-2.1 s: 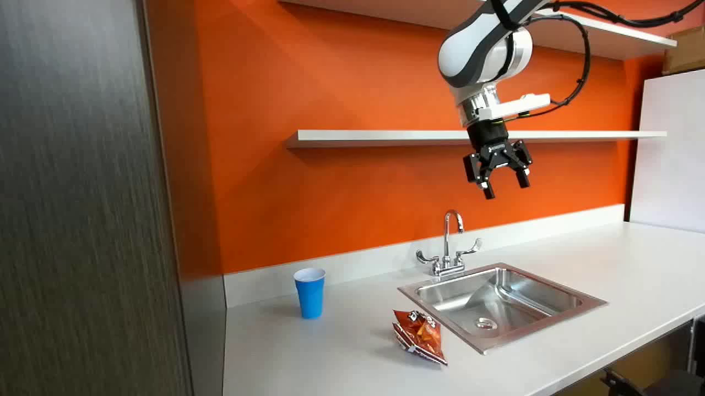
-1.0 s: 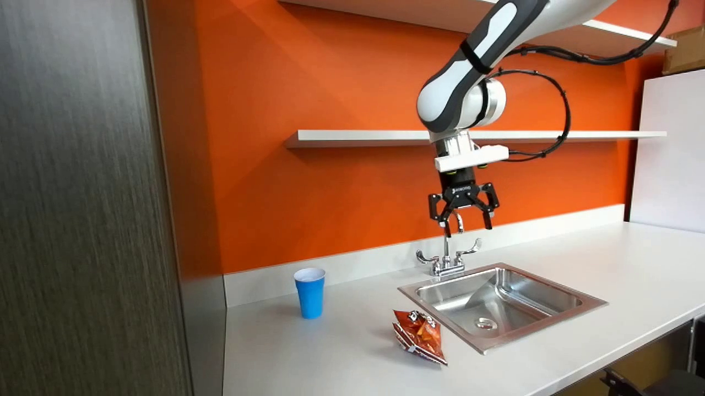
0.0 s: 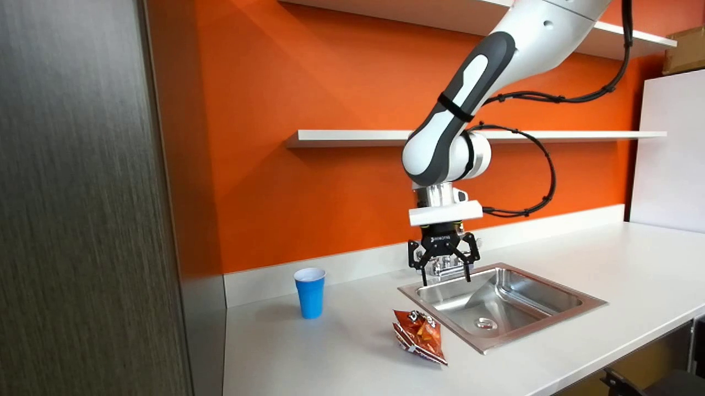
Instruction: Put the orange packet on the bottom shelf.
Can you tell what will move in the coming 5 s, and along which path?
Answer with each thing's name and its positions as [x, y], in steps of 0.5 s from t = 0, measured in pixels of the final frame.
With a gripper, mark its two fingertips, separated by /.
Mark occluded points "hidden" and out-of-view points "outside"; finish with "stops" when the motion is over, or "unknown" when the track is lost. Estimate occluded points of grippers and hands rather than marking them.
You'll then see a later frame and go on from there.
orange snack packet: [420, 335] [420, 335] [420, 335] [420, 335] [420, 335] [420, 335] [420, 335] [428, 338] [428, 326] [426, 309] [424, 293]
gripper: [466, 280]/[428, 285] [458, 294]/[419, 298] [455, 304]/[416, 307] [452, 315]/[413, 319] [452, 320]/[413, 323] [453, 322]/[414, 324] [451, 325]/[418, 327] [439, 330]/[429, 331] [434, 331]/[434, 331] [430, 319]/[429, 319] [429, 286]/[428, 286]

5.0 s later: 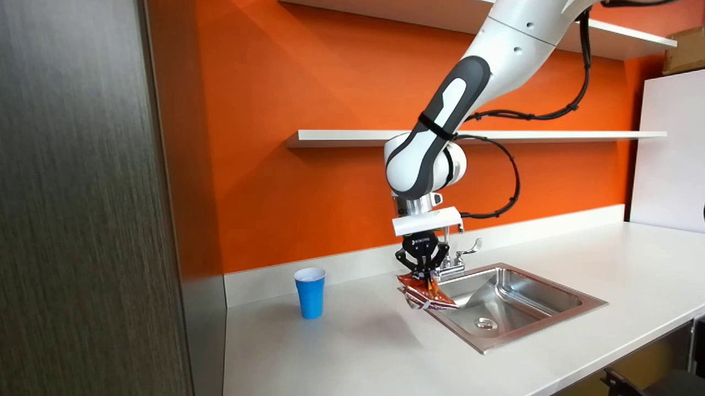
orange snack packet: [424, 293] [426, 257] [425, 216] [410, 172] [388, 127] [375, 106] [367, 106] [361, 113] [356, 119] stops
gripper: [429, 286]/[428, 286] [430, 247]/[430, 247] [431, 208]/[431, 208] [415, 160]/[414, 160] [394, 119]/[393, 119] [381, 92]/[381, 92] [372, 100]/[371, 100] [366, 110]/[366, 110] [368, 110]/[359, 112] [375, 101]/[350, 107] [379, 91]/[350, 97]

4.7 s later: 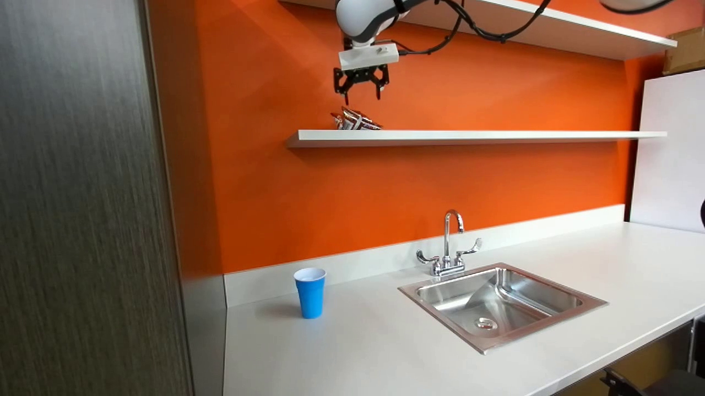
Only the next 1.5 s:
gripper: [377, 97]/[349, 103] [380, 89]/[350, 94] [385, 85]/[353, 88] [417, 91]/[384, 99]

